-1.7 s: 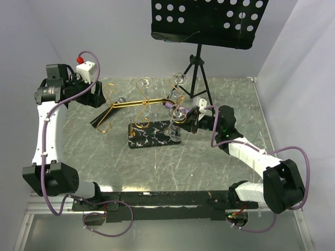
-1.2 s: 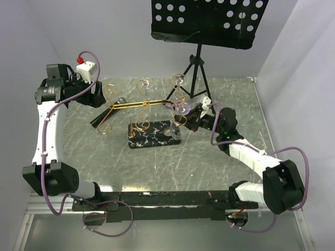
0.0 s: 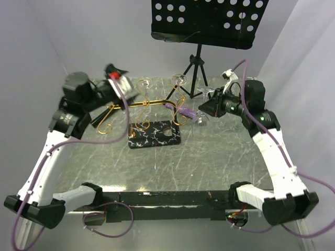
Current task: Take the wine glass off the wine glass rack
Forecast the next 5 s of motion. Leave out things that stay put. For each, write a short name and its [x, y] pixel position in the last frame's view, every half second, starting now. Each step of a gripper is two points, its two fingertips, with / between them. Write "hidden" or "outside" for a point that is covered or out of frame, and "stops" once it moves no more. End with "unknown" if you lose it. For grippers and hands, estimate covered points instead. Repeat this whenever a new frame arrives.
clear wine glass: [203, 108] [202, 140] [200, 167] [196, 180] [193, 184] [191, 186] [190, 187] [191, 186] [190, 186] [189, 186] [188, 185]
robot's left gripper: [127, 72]/[139, 92] [177, 96]/[180, 115] [175, 133]/[174, 149] [170, 151]/[173, 167] [176, 156]/[182, 166] [179, 159]/[182, 162] [182, 162]/[185, 164] [183, 166]/[183, 166] [183, 167]/[184, 168] [181, 166]/[181, 166] [181, 165]/[181, 165]
robot's right gripper: [200, 107]/[201, 106] [197, 128]/[198, 128] [194, 157]/[195, 157] [190, 170]/[191, 171] [186, 174]/[187, 175] [182, 177]/[183, 178] [181, 178]/[182, 179] [180, 178]/[183, 181] [179, 167]/[188, 176] [191, 148]/[200, 153] [199, 147]/[208, 138]

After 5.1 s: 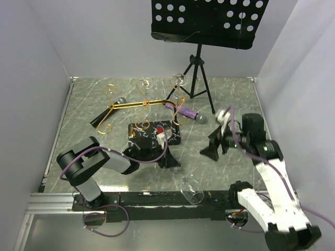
clear wine glass: [187, 185] [187, 185] [188, 183] [189, 181] [189, 178] [190, 175] [190, 173] [191, 172] [192, 171] [196, 169] [201, 164]
robot's left gripper: [180, 164]/[180, 164] [179, 166]/[179, 166] [183, 166]/[183, 166] [184, 162]/[184, 162] [183, 161]/[183, 161] [184, 161]/[184, 161] [183, 161]/[183, 161] [183, 160]/[183, 160] [182, 159]/[185, 159] [181, 158]/[186, 159] [179, 166]/[183, 170]
robot's right gripper: [200, 152]/[208, 137] [208, 175]/[205, 154] [207, 181]/[202, 161] [203, 180]/[197, 160] [199, 180]/[191, 161] [199, 185]/[188, 167] [195, 184]/[184, 168] [193, 183]/[183, 167] [192, 180]/[183, 165] [199, 179]/[192, 162] [204, 171]/[203, 153]

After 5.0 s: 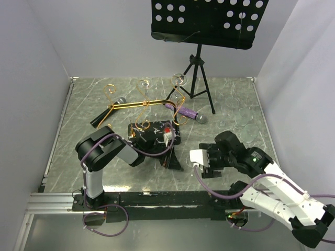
clear wine glass: [202, 164] [202, 158] [205, 151] [219, 141] [232, 135] [234, 134] stops
robot's left gripper: [179, 166]/[183, 170] [178, 174]/[180, 183] [170, 174]/[169, 188] [167, 169]/[167, 183] [163, 161]/[167, 174] [162, 158]/[167, 171] [163, 158]/[167, 170] [163, 157]/[167, 170] [163, 155]/[165, 170] [155, 156]/[159, 170] [147, 153]/[152, 167]
robot's right gripper: [204, 171]/[203, 153] [206, 167]/[204, 149] [209, 159]/[210, 142] [218, 145]/[223, 130] [226, 136]/[235, 125] [230, 135]/[239, 124] [230, 135]/[240, 124] [230, 130]/[243, 119] [229, 129]/[243, 118] [228, 126]/[241, 115] [225, 124]/[239, 113]

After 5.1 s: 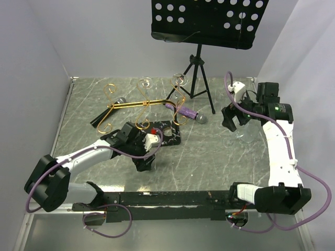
clear wine glass: [178, 94] [178, 94] [178, 94] [178, 94] [178, 96] [179, 97] [180, 101] [180, 105] [180, 105] [180, 105] [176, 111]
gold wire rack with black marbled base: [147, 117] [147, 117] [147, 117] [147, 117] [146, 117] [145, 117] [144, 117] [142, 117] [142, 117] [142, 117] [140, 117]
robot's left gripper: [146, 154]/[151, 169] [141, 157]/[142, 175] [135, 127]/[139, 150] [105, 109]/[119, 121] [94, 116]/[110, 128] [85, 105]/[103, 116] [81, 95]/[98, 107] [67, 83]/[84, 94] [77, 85]/[93, 97] [88, 108]/[102, 119] [80, 97]/[96, 108]
robot's right gripper: [223, 124]/[235, 112] [212, 122]/[222, 107] [195, 119]/[204, 103] [189, 114]/[198, 98] [184, 119]/[191, 102] [183, 128]/[187, 110] [184, 133]/[188, 113] [186, 133]/[190, 113] [197, 125]/[206, 109] stops

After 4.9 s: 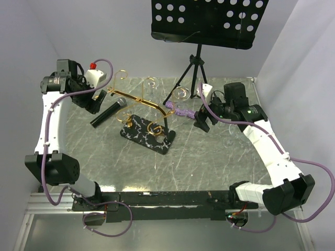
clear wine glass: [180, 107] [167, 121] [162, 127] [161, 128] [161, 128] [161, 128] [161, 128] [161, 128] [162, 126] [162, 125] [158, 126]
clear wine glass: [153, 97] [152, 102] [151, 104] stops
gold wire rack with black marbled base: [142, 117] [134, 117] [131, 117] stops
robot's left gripper: [82, 100]/[98, 110] [77, 87]/[93, 98] [76, 81]/[92, 92] [69, 89]/[90, 96] [65, 95]/[86, 100] [62, 94]/[84, 99] [62, 96]/[84, 101] [63, 98]/[85, 103] [67, 101]/[88, 106] [68, 104]/[89, 110] [68, 104]/[89, 110]
robot's right gripper: [194, 124]/[203, 109] [198, 127]/[208, 112] [190, 139]/[198, 123] [171, 137]/[176, 120] [161, 133]/[164, 121] [159, 132]/[160, 123] [157, 133]/[157, 126] [156, 127]/[156, 127] [157, 125]/[157, 124] [156, 118]/[157, 117] [154, 120]/[154, 119]

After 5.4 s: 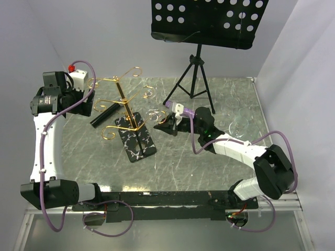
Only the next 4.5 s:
clear wine glass: [156, 126] [155, 135] [161, 139] [175, 138] [187, 141] [191, 153] [194, 162] [195, 170] [195, 177] [193, 176]
robot's left gripper: [69, 105]/[90, 110] [69, 103]/[90, 108] [71, 87]/[92, 95] [124, 76]/[139, 96] [168, 103]/[175, 126] [180, 113]/[185, 129] [190, 129]/[191, 136] [195, 140]/[195, 140] [199, 149]/[199, 149] [197, 150]/[197, 150]
robot's right gripper: [154, 126]/[154, 124] [155, 134]/[155, 132] [162, 138]/[162, 136] [179, 128]/[179, 126] [181, 133]/[181, 132] [183, 142]/[184, 141] [185, 150]/[185, 149] [187, 156]/[190, 155] [195, 154]/[206, 150] [203, 155]/[212, 138]

